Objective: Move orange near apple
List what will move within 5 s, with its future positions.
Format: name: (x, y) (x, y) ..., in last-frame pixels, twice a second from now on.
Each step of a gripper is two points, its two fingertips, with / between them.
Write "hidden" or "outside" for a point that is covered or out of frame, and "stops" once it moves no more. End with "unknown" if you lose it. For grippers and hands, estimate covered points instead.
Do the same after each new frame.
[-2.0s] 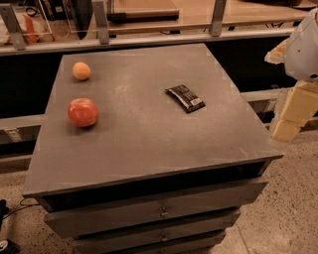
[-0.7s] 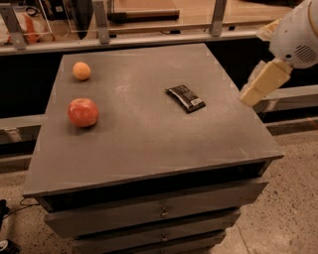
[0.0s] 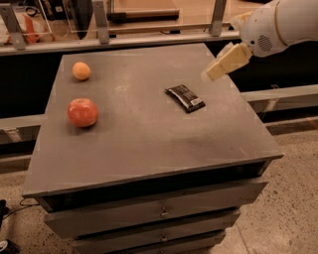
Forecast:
robot gripper: (204, 77)/(232, 21) (181, 65)/(210, 17) (173, 62)/(201, 15) (153, 63)/(181, 21) (135, 68)/(164, 28) (118, 74)/(148, 36) (101, 79)/(133, 44) (89, 82)/(117, 44) (80, 83)/(105, 44) (75, 87)/(100, 49) (73, 89)/(95, 55)

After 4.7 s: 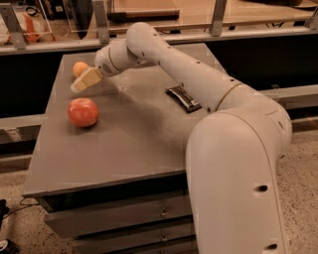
orange: (81, 71) (81, 71) (82, 70) (82, 68) (83, 67) (96, 61) (108, 63) (117, 67) (118, 73) (117, 82) (112, 90)
robot gripper: (73, 89)/(97, 52) (73, 88)/(94, 56) (75, 85)/(92, 58) (78, 80)/(91, 60) (80, 76)/(89, 61) (93, 71)/(103, 55) (107, 73)/(115, 56) (117, 79)/(122, 60) (119, 84)/(123, 64) (117, 93)/(122, 73) (113, 101)/(118, 81)

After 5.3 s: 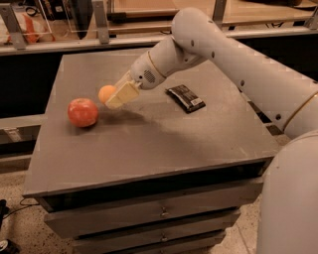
orange: (108, 95) (104, 102) (103, 109) (103, 111) (102, 113) (103, 115) (105, 115) (108, 112) stops
red apple: (83, 113) (82, 113) (77, 114) (77, 115) (76, 115) (76, 115) (79, 113) stops
robot gripper: (109, 106)/(114, 87) (105, 113)/(111, 94) (103, 120)/(109, 100) (102, 122)/(109, 102) (102, 124)/(108, 105) (102, 128)/(108, 105) (101, 134)/(108, 103) (103, 135)/(110, 101) (105, 135)/(111, 100) (106, 134)/(114, 98) (110, 133)/(121, 94)

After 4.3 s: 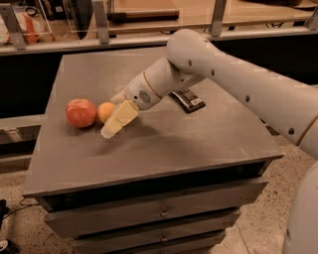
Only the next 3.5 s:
robot gripper: (105, 135)/(112, 100) (108, 133)/(119, 95) (112, 132)/(126, 91) (116, 130)/(133, 85) (122, 126)/(142, 76) (129, 125)/(152, 72) (137, 127)/(163, 77) (142, 128)/(170, 80)

